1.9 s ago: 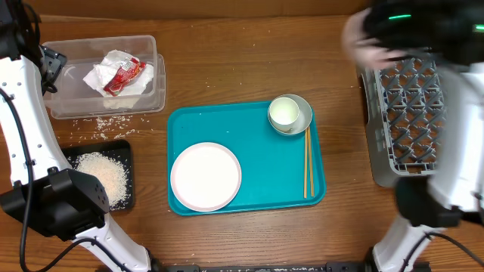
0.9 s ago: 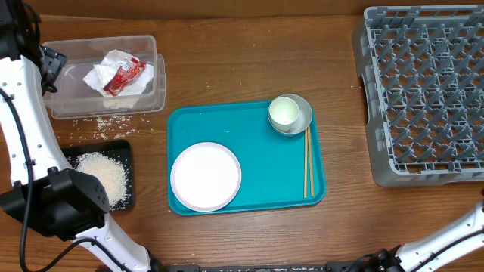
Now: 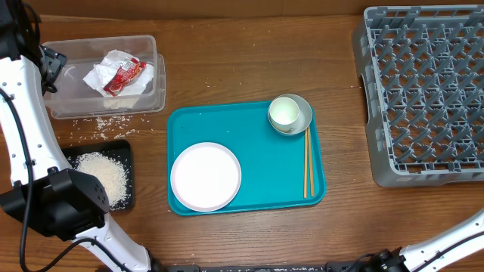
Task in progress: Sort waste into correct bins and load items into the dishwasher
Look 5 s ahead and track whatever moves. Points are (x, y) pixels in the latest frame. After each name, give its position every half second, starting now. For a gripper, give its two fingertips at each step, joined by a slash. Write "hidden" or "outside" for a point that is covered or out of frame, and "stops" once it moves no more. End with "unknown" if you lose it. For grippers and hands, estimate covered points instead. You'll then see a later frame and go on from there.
white cup: (284, 113) (284, 113) (284, 113) (284, 113) (284, 113) (284, 113) hidden hidden (293, 80) (436, 77) (474, 80)
robot's right gripper: outside outside outside (468, 53)/(473, 64) (278, 87)/(309, 86) (261, 111)/(278, 109) (268, 119)/(280, 118) (274, 116)/(274, 116) (291, 69)/(291, 69) (464, 60)/(464, 60) outside

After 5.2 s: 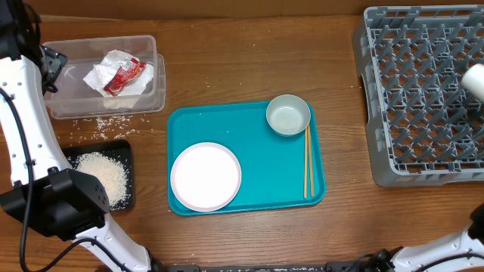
white cup: (478, 82) (474, 100) (480, 117) (480, 128) (480, 128) (480, 130) (480, 134) (480, 135) (480, 135) (480, 136) hidden
robot's right gripper: outside outside outside outside outside outside outside outside outside outside (355, 48)/(373, 66)

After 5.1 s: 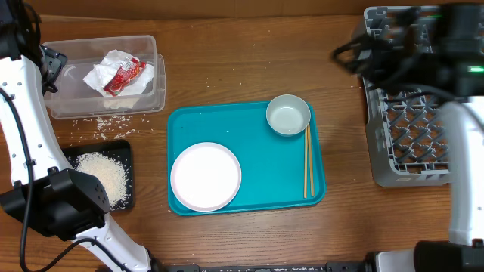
grey bowl: (288, 115) (288, 115) (288, 115) (287, 112) (323, 85) (463, 46) (476, 59) (466, 55) (471, 68) (477, 82) (477, 84)
robot's right gripper: (322, 61)/(353, 74) (255, 109)/(278, 109) (261, 120)/(275, 119) (269, 125)/(270, 125) (287, 67)/(287, 67) outside (479, 41)/(479, 41) (469, 44)/(469, 44) outside outside outside

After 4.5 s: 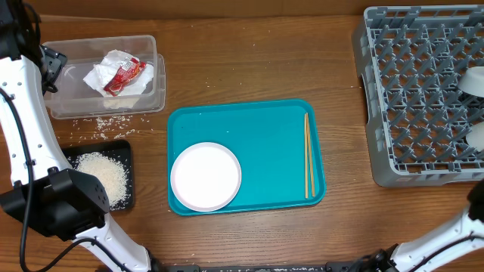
wooden chopstick: (310, 155) (310, 155) (310, 155) (310, 155) (310, 155) (310, 155) (310, 155) (310, 155) (311, 148) (313, 136) (315, 124)
robot's right gripper: outside outside outside outside (392, 48)/(410, 63) (309, 139)/(329, 141) (296, 156)/(311, 157) (297, 156)/(311, 158) (296, 154)/(309, 155) (296, 155)/(307, 156) (308, 154)/(308, 154)

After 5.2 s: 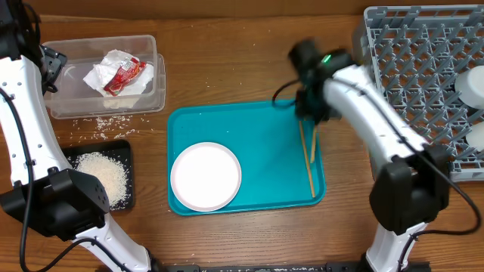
wooden chopstick: (315, 119) (380, 65) (407, 53) (394, 80) (386, 97) hidden (386, 97) stops
wooden chopstick: (306, 156) (303, 156) (303, 156) (301, 156) (301, 156) (301, 156) (301, 156) (301, 156) (301, 156) (307, 142) (376, 81)
robot's right gripper: (317, 118)/(317, 118) (390, 56)/(390, 56) (415, 49)/(415, 49) (386, 74)/(402, 72) (362, 65)/(392, 71) (302, 113)/(329, 114) (296, 150)/(309, 149) (298, 153)/(308, 153) (300, 157)/(306, 157) (308, 154)/(308, 154) (375, 66)/(375, 67)

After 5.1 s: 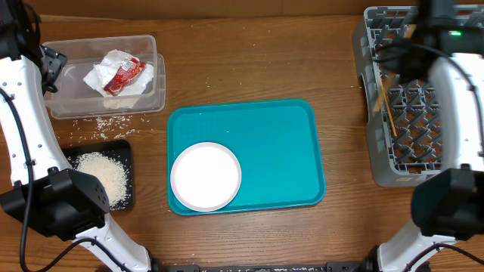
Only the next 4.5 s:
wooden chopstick: (393, 66) (427, 47) (396, 65) (382, 76) (382, 76) (382, 76) (382, 76) (382, 76) (382, 76) hidden
white plate: (206, 177) (206, 177) (206, 177) (206, 177) (206, 177) (206, 177) (206, 177) (206, 177) (203, 172) (258, 99)
robot's right gripper: (399, 65)/(399, 65) (424, 52)/(424, 52) (397, 64)/(401, 63) (386, 68)/(401, 68) (350, 95)/(359, 101) (261, 140)/(285, 142) (229, 168)/(251, 170) (232, 170)/(249, 173) (238, 176)/(239, 176) (271, 123)/(271, 123)

